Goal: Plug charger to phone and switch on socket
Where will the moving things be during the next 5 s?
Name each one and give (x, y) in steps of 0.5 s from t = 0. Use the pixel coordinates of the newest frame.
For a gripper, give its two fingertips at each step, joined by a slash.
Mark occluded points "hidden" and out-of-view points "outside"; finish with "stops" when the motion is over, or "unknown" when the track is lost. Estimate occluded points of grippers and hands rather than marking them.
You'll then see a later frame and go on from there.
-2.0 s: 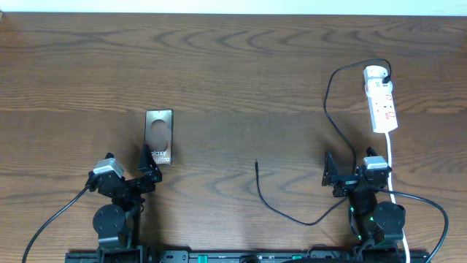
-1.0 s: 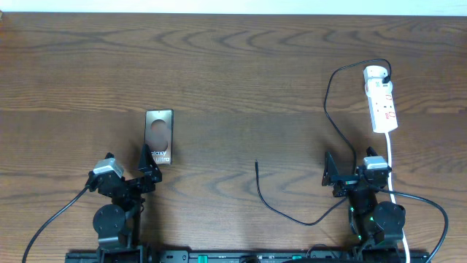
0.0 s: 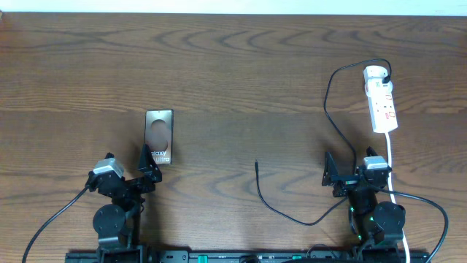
robot's left gripper: (114, 154)/(146, 147) (114, 154)/(146, 147) (114, 154)/(146, 147) (114, 154)/(146, 147) (114, 154)/(146, 147) (114, 154)/(146, 147) (114, 154)/(146, 147) (113, 155)/(148, 146) (113, 155)/(148, 146) (125, 152)/(137, 149) (136, 149)/(137, 149)

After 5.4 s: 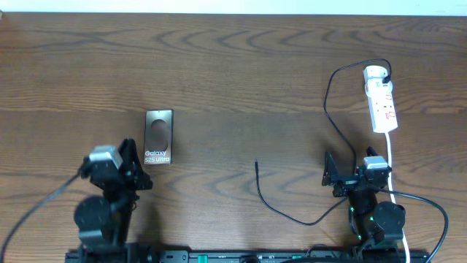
robot's left gripper: (132, 139)/(133, 139) (144, 105)/(145, 105) (142, 113)/(162, 111) (127, 121)/(162, 118) (137, 126)/(170, 125) (140, 127)/(172, 125) (139, 126)/(171, 125) (139, 126)/(171, 124) (144, 124)/(176, 123) (146, 128)/(177, 128) (143, 133)/(175, 132)

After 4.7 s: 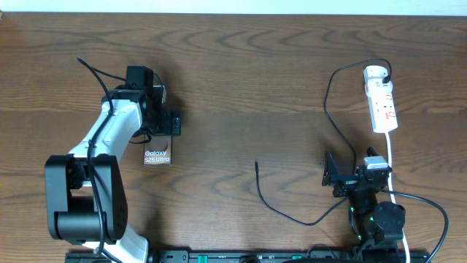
Galaxy smartphone: (158, 137) (158, 137) (158, 137) (158, 137) (158, 137) (159, 137) (159, 137) (159, 137) (157, 129) (164, 116) (175, 102)
robot's left gripper: (146, 129)/(177, 129) (143, 133)/(175, 131) (145, 137)/(176, 136) (145, 137)/(176, 135) (146, 137)/(174, 135) (148, 137)/(173, 136) (148, 137)/(172, 136) (148, 137)/(172, 136) (148, 136)/(172, 135) (143, 104)/(170, 101) (170, 110)/(183, 91)

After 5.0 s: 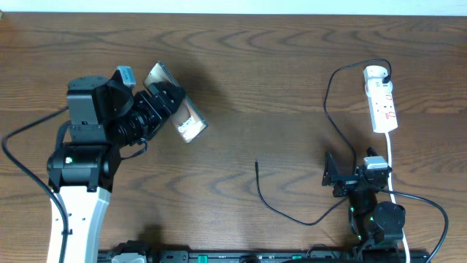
Galaxy smartphone: (175, 102) (178, 103) (181, 104) (178, 107) (173, 114) (162, 135) (170, 136) (178, 133) (187, 130) (192, 129) (192, 127)
robot's left gripper: (168, 109)/(183, 91) (184, 117)/(184, 87) (186, 117)/(182, 86) (186, 117)/(181, 86) (171, 129)/(171, 99) (155, 148)/(158, 120) (165, 150)/(167, 124) (176, 145)/(173, 120) (183, 145)/(179, 119) (191, 142)/(188, 116) (191, 140)/(188, 114)
robot's right gripper: (327, 152)/(365, 149) (328, 152)/(367, 149) (328, 148)/(367, 144) (319, 157)/(355, 149) (322, 126)/(362, 117) (280, 82)/(302, 83) (224, 106)/(231, 108) (201, 124)/(212, 122) (192, 132)/(207, 126) (191, 124)/(209, 122) (181, 127)/(200, 127)

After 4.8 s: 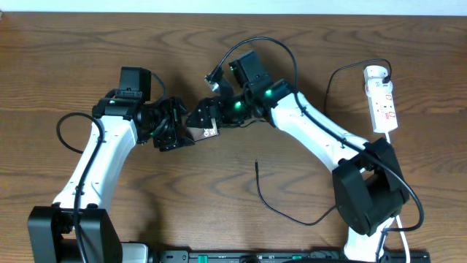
Galaxy smartphone: (192, 128) (192, 125) (192, 125) (192, 125) (192, 125) (201, 117) (204, 85) (187, 72) (176, 77) (171, 77) (169, 75)
robot's left gripper: (191, 140)/(188, 114) (191, 140)/(188, 114) (192, 140)/(188, 114) (191, 140)/(187, 114) (192, 143)/(187, 111) (195, 136)/(194, 101) (188, 118)/(191, 82) (173, 99)/(176, 64) (164, 90)/(162, 56) (158, 84)/(156, 61) (157, 79)/(156, 64)
robot's right gripper: (187, 124)/(205, 125) (182, 127)/(197, 128) (186, 127)/(195, 127) (192, 126)/(193, 126) (192, 126)/(192, 126) (199, 119)/(199, 119) (212, 84)/(212, 84) (189, 70)/(189, 70) (172, 79)/(173, 80) (168, 75)/(169, 76) (168, 75)/(169, 76)

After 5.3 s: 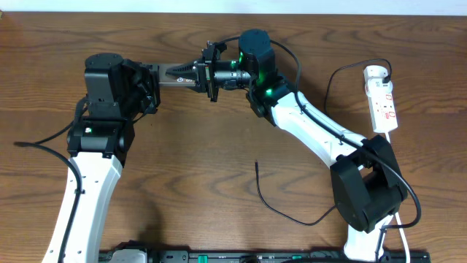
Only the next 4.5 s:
Galaxy smartphone: (169, 75) (171, 78) (152, 72) (125, 62) (160, 73) (188, 101) (190, 115) stops
robot's left gripper: (156, 71)/(156, 67) (156, 71)/(156, 70) (156, 72)/(156, 70) (119, 47)/(119, 46) (167, 58)/(167, 57) (200, 99)/(200, 99) (196, 104)/(197, 104) stops
robot's right gripper: (168, 76)/(168, 77) (166, 74)/(169, 85) (162, 64)/(172, 99) (195, 49)/(203, 74) (236, 80)/(267, 92) (257, 128)/(292, 123) (253, 169)/(286, 165) (253, 177)/(274, 177) (252, 174)/(271, 173) (254, 172)/(266, 172)

